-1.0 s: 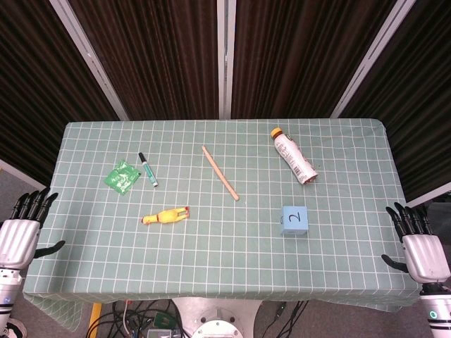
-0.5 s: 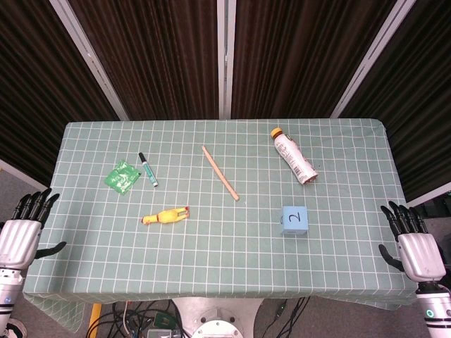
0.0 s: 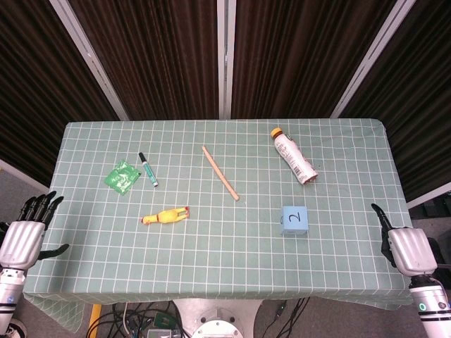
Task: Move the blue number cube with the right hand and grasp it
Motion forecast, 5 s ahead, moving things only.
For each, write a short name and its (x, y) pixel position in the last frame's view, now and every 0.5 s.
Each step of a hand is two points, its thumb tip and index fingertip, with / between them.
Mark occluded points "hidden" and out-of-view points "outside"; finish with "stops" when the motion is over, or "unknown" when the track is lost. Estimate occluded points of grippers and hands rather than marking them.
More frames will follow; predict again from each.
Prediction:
blue number cube: (295, 220) (295, 220) (293, 220) (286, 219) (276, 219) (268, 220) (262, 223) (262, 218) (266, 220) (267, 223) (267, 223)
left robot hand: (68, 245)/(63, 197) (66, 247)/(61, 199) (66, 247)/(60, 200) (64, 247)/(58, 200) (60, 247)/(53, 200) (53, 246)/(44, 199) (51, 248)/(43, 200) (50, 249)/(41, 201) stops
right robot hand: (385, 239)/(373, 204) (354, 234)/(338, 214) (330, 229)/(314, 211) (311, 223)/(295, 207) (296, 219)/(279, 205) (280, 215)/(263, 206) (271, 218)/(254, 212) (266, 217)/(250, 213) (268, 218)/(256, 220) (268, 220)/(258, 225) (275, 213)/(254, 201)

